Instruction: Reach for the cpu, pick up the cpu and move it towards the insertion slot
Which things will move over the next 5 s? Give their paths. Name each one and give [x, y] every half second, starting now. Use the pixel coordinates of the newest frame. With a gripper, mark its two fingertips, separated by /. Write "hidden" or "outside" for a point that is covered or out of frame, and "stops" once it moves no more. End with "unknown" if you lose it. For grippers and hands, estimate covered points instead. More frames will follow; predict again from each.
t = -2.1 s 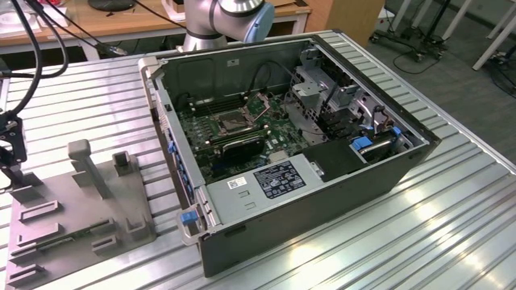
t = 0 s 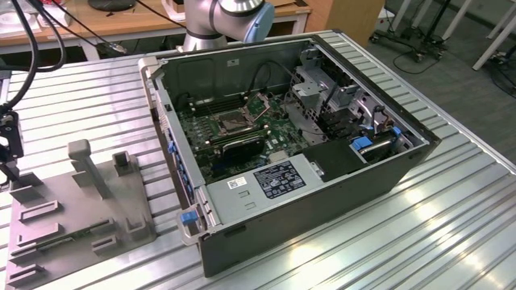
black robot gripper: [16, 180]/[7, 184] [15, 179]/[6, 183] [14, 177]/[5, 182] [13, 177]/[5, 181] [13, 176]/[4, 180] [12, 175]/[3, 179] [11, 175]/[2, 179] [10, 174]/[2, 178] [9, 173]/[1, 177] stops

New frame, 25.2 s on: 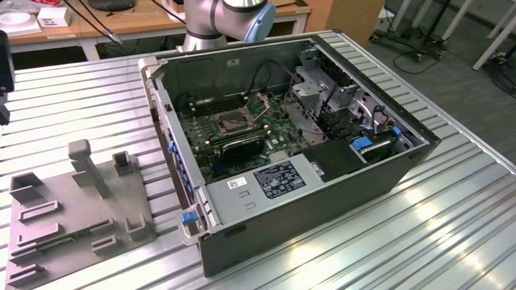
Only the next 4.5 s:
black robot gripper: [6, 123]/[0, 126] [9, 123]/[0, 125] [11, 122]/[2, 125] [14, 122]/[4, 125] [14, 121]/[4, 124] [14, 120]/[4, 122] [14, 119]/[5, 121] [14, 118]/[5, 120] [17, 118]/[7, 120] [19, 117]/[10, 119]

